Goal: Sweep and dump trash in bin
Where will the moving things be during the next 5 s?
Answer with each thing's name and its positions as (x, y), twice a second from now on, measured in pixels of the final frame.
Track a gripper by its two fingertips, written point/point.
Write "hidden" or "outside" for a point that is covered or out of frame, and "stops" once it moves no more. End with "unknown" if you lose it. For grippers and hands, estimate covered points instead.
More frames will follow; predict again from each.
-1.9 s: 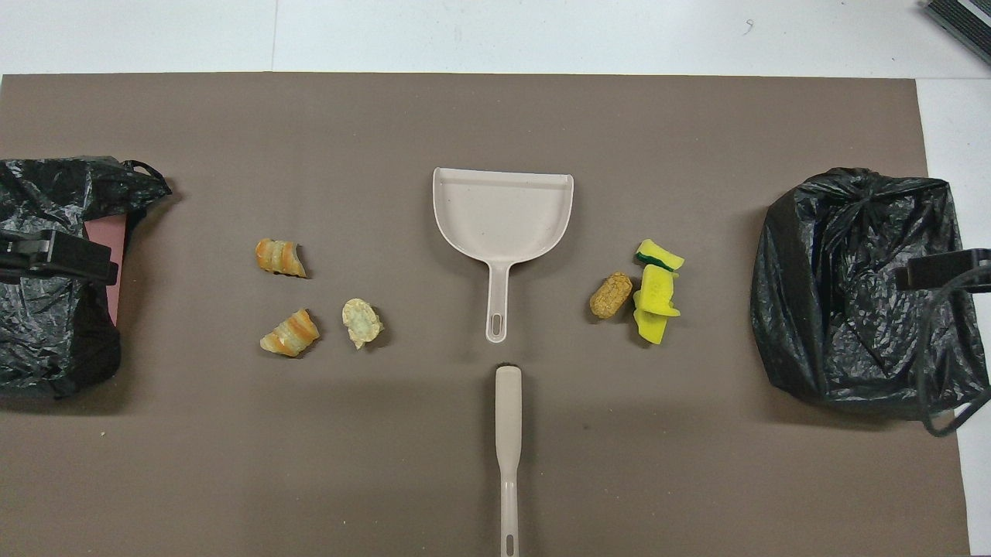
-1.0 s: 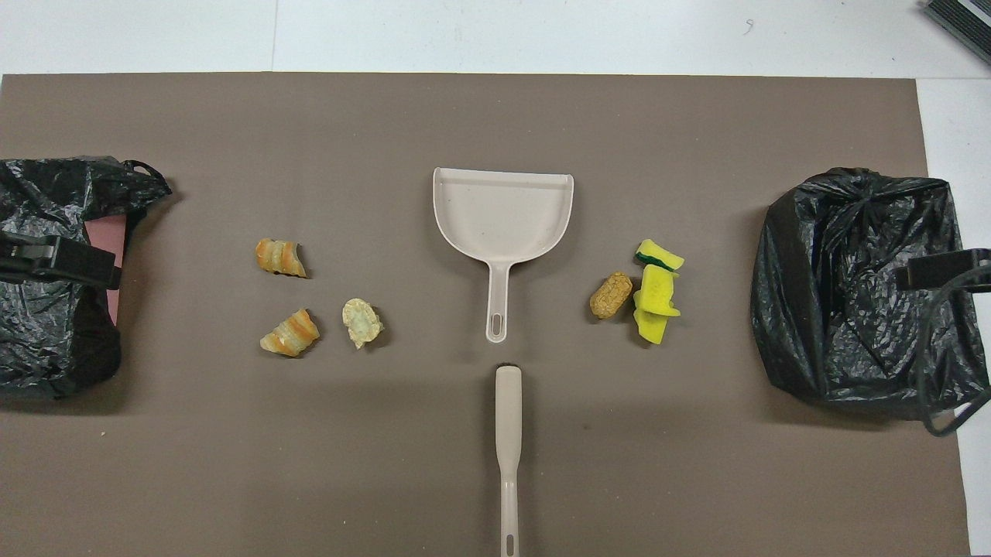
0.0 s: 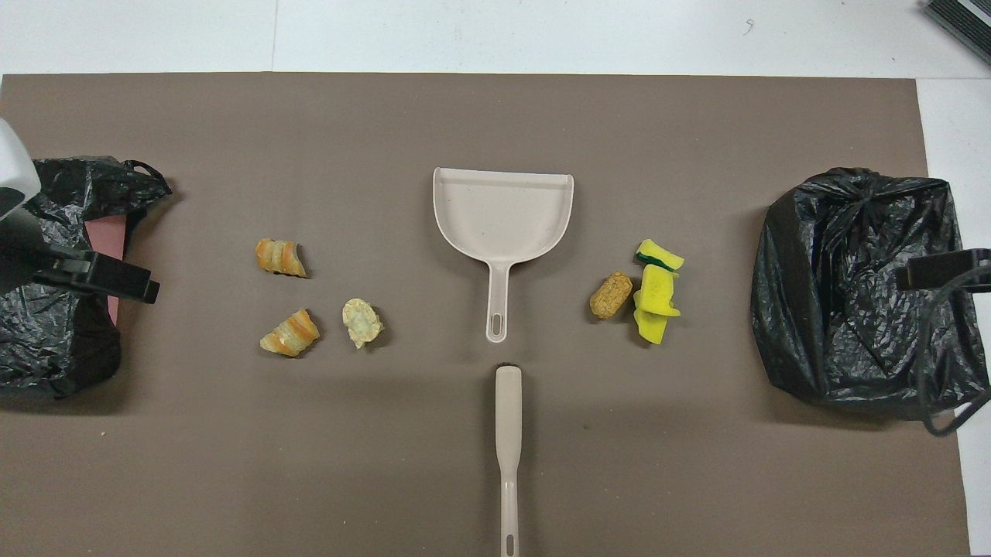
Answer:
beige hand brush: (508, 456) (508, 456) (508, 456) (508, 456) (508, 456) (508, 456) (496, 454) (443, 425) (354, 350) (275, 301) (215, 297)
robot's left gripper: (147, 291)/(67, 280) (275, 336)/(210, 315) (368, 380)/(308, 358) (483, 442)/(424, 428) (536, 495)/(479, 484) (521, 492)/(483, 486) (503, 495)/(487, 493) (452, 465)/(435, 465) (371, 379)/(354, 383) (293, 333)/(276, 336) (223, 330)/(206, 331)
robot's right gripper: outside/(904, 278) outside/(910, 280) (984, 292)/(897, 293) (978, 300)/(891, 302) (975, 307)/(891, 315) (975, 313)/(892, 321) (976, 314)/(892, 322) (950, 311)/(866, 324) (776, 302)/(695, 306) (599, 296)/(534, 294) (535, 310)/(477, 311)

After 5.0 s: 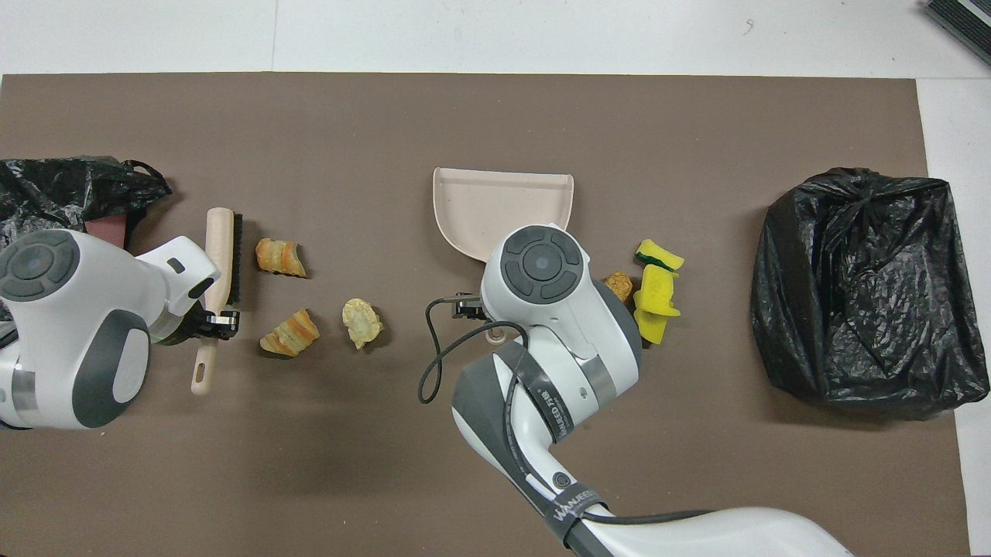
beige dustpan: (502, 229) (502, 229) (501, 231) (497, 219) (496, 244) (497, 309) (492, 339) (486, 345) (480, 351) (481, 347) (529, 304)
beige hand brush: (214, 297) (238, 304) (253, 308) (246, 303) (229, 312) (216, 339) (256, 362) (336, 382) (409, 399) (395, 372) (346, 351)
striped croissant piece: (280, 257) (305, 270) (330, 291) (332, 298) (333, 302) (333, 302) (362, 306) (423, 314) (480, 322) (486, 318) (550, 280)
striped croissant piece: (290, 333) (290, 333) (290, 333) (290, 333) (290, 333) (290, 333) (322, 340) (390, 354) (454, 368) (462, 370) (517, 329)
pale croissant piece: (361, 322) (361, 322) (361, 322) (363, 325) (364, 326) (364, 326) (389, 335) (442, 354) (491, 371) (498, 367) (557, 335)
robot's left gripper: (223, 330)/(206, 331) (236, 339)/(222, 334) (234, 339)/(224, 328) (231, 339)/(221, 327) (218, 346)/(205, 338) (206, 383)/(191, 378) (248, 384)/(232, 382) (325, 396)/(309, 393) (417, 437)/(402, 433) (402, 403)/(386, 402) (350, 383)/(334, 384)
robot's right gripper: (534, 311)/(476, 311) (531, 303)/(476, 303) (514, 305)/(490, 305) (521, 292)/(502, 294) (563, 307)/(547, 321) (599, 332)/(594, 353) (570, 345)/(568, 365) (561, 348)/(560, 368) (561, 348)/(560, 368) (566, 347)/(564, 366) (632, 319)/(627, 340)

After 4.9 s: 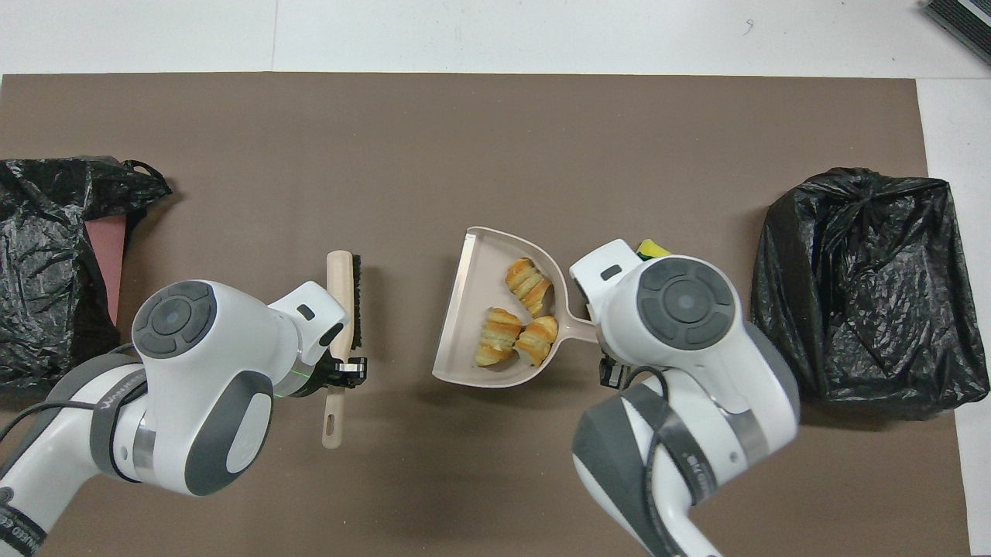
beige dustpan: (508, 311) (678, 255) (884, 276) (969, 306) (966, 309) (971, 307) (956, 298) (864, 272) (689, 244) (565, 228) (471, 227)
beige hand brush: (339, 345) (392, 395) (435, 438) stops
striped croissant piece: (530, 286) (695, 233) (903, 255) (969, 275) (925, 287) (898, 295) (900, 297) hidden hidden (909, 302) (909, 302)
striped croissant piece: (497, 336) (654, 284) (859, 304) (932, 327) (892, 347) (870, 359) (873, 356) (873, 356) hidden (873, 356) (873, 356)
pale croissant piece: (536, 340) (702, 296) (911, 320) (980, 344) (943, 352) (918, 356) (915, 353) (915, 353) hidden (915, 353) (915, 353)
robot's left gripper: (350, 379)/(334, 380) (403, 425)/(387, 426) (449, 468)/(431, 470) (433, 402)/(375, 416) (369, 316)/(310, 331) (258, 265)/(194, 275) (178, 244)/(108, 245) (114, 254)/(29, 251) (105, 255)/(17, 252) stops
robot's right gripper: (619, 324)/(615, 344) (806, 288)/(798, 311) outside outside outside outside outside outside (766, 331)/(744, 343) (595, 317)/(574, 321) (479, 312)/(458, 314)

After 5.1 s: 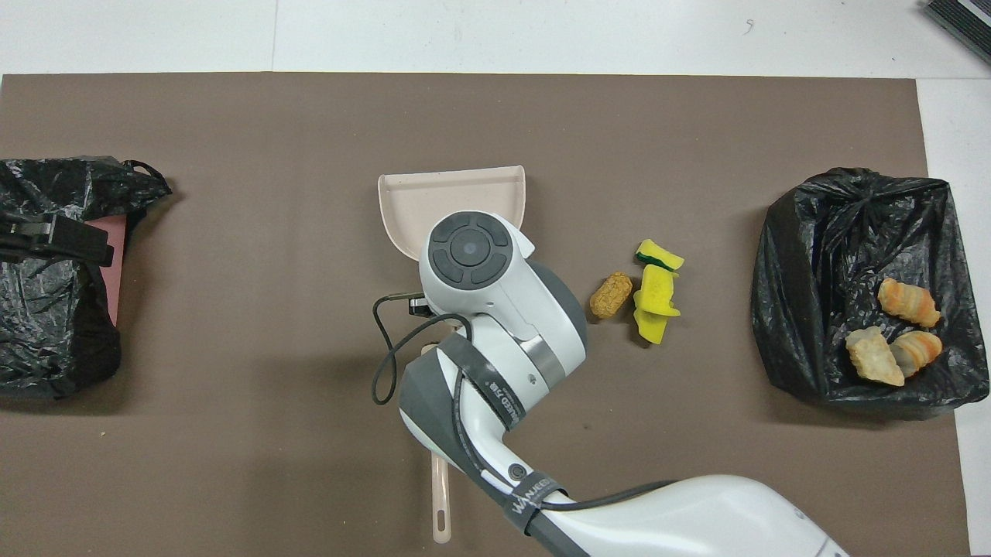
beige dustpan: (455, 227) (430, 220) stops
beige hand brush: (438, 439) (438, 439) (438, 439) (438, 439) (438, 439) (439, 439) (455, 431) (529, 397) (631, 353) (718, 322) (711, 335)
robot's left gripper: (102, 255)/(14, 253) (102, 255)/(14, 253) (102, 255)/(14, 253) (102, 255)/(14, 253) (102, 255)/(14, 253) (102, 255)/(14, 253) (102, 255)/(14, 253) (108, 257)/(20, 254) (254, 249)/(171, 245) (375, 252)/(306, 255) (450, 261)/(390, 268)
robot's right gripper: (469, 308)/(449, 310) (448, 296)/(425, 297) (469, 297)/(407, 303) (465, 421)/(403, 433) (477, 477)/(418, 489) (471, 486)/(430, 494) (463, 479)/(447, 482) (548, 455)/(530, 458) (629, 417)/(610, 419) (746, 375)/(728, 376) (733, 384)/(716, 387)

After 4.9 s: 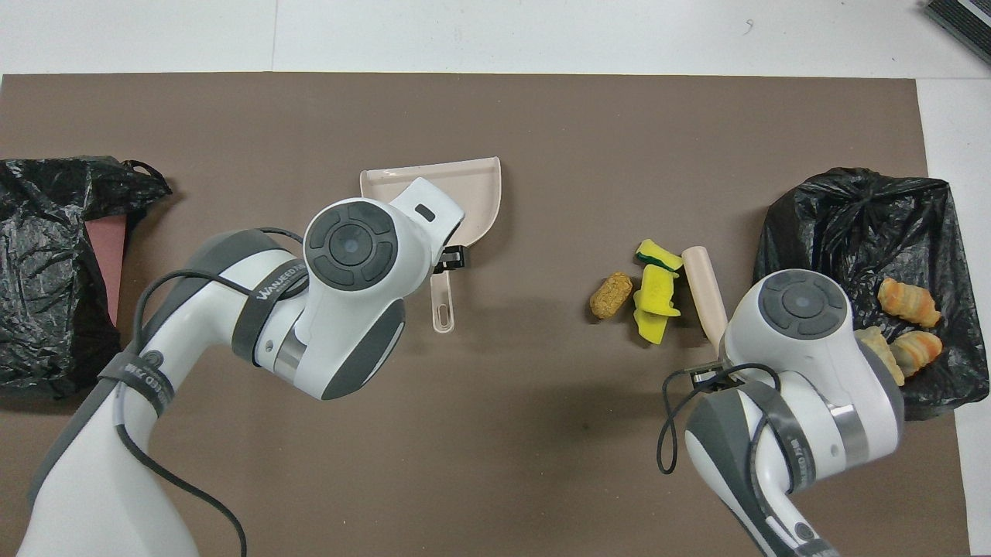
beige dustpan: (434, 218) (434, 218) (434, 218) (432, 218) (421, 211) (391, 263) (428, 306) (479, 323) (483, 323) (486, 323) (482, 316)
beige hand brush: (718, 333) (674, 352) (731, 362) (734, 379) (712, 389) (691, 396) (669, 379) (616, 375) (547, 388) (602, 346) (610, 340)
brown oval nugget: (612, 294) (593, 300) (593, 300) (593, 300) (593, 300) (593, 300) (588, 300) (554, 298) (494, 283) (491, 283) (486, 276)
yellow-green sponge piece: (660, 255) (621, 268) (622, 269) (622, 269) (622, 269) (622, 269) (619, 268) (596, 266) (542, 283) (546, 307) (545, 308)
yellow sponge piece: (658, 289) (629, 306) (632, 305) (632, 305) (632, 305) (632, 305) (626, 305) (585, 305) (508, 291) (506, 295) (500, 289)
yellow sponge piece: (649, 319) (618, 333) (618, 333) (618, 333) (618, 333) (618, 333) (613, 333) (577, 337) (497, 357) (501, 357) (497, 350)
robot's left gripper: (446, 260)/(386, 267) (456, 275)/(399, 283) (453, 289)/(420, 293) (441, 289)/(422, 290) (385, 288)/(366, 279) (305, 303)/(297, 285) (344, 330)/(341, 311) (394, 344)/(391, 324) stops
robot's right gripper: (739, 382)/(722, 385) (693, 401)/(677, 403) (751, 417)/(733, 417) (752, 430)/(734, 431) (729, 443)/(711, 443) (706, 451)/(689, 452) (684, 426)/(668, 427) (627, 427)/(611, 428) (551, 442)/(535, 443) (622, 401)/(605, 404) (639, 388)/(624, 393)

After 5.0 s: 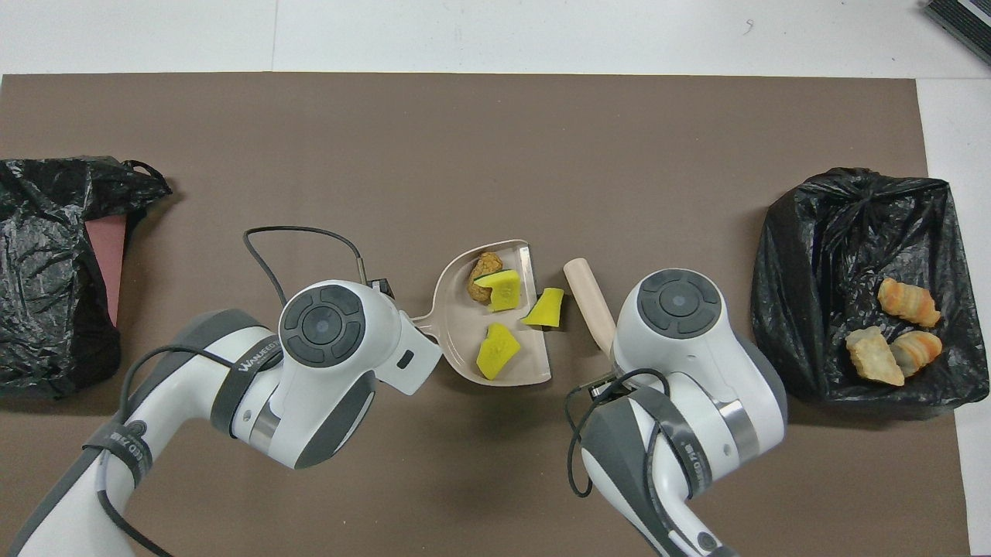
beige dustpan: (482, 316) (482, 316) (461, 294) (435, 267) (381, 234) (293, 223) (176, 225) (65, 243) (15, 252) (5, 263) hidden
beige hand brush: (610, 340) (539, 361) (585, 394) (587, 438) (540, 463) (517, 469) stops
brown oval nugget: (486, 275) (479, 280) (454, 260) (425, 232) (370, 198) (284, 185) (171, 186) (52, 207) hidden hidden (26, 234)
yellow-green sponge piece: (545, 308) (498, 330) (489, 317) (470, 295) (418, 265) (328, 257) (213, 262) (98, 282) (21, 290) hidden (26, 326)
yellow sponge piece: (500, 289) (469, 309) (449, 291) (422, 264) (366, 233) (276, 222) (160, 224) (44, 244) hidden hidden hidden
yellow sponge piece: (497, 350) (472, 345) (456, 324) (431, 298) (377, 269) (287, 261) (170, 266) (51, 286) hidden hidden (6, 308)
robot's left gripper: (395, 338)/(392, 319) (395, 338)/(392, 319) (386, 326)/(383, 308) (342, 291)/(339, 272) (276, 263)/(272, 242) (180, 250)/(177, 228) (53, 262)/(52, 239) outside outside outside outside
robot's right gripper: (638, 388)/(622, 394) (561, 418)/(545, 423) (612, 436)/(593, 439) (605, 505)/(585, 506) (555, 525)/(537, 525) (525, 529)/(508, 529) (522, 527)/(505, 528) (541, 514)/(488, 517) (598, 413)/(537, 406) (687, 322)/(621, 317) (832, 267)/(755, 259)

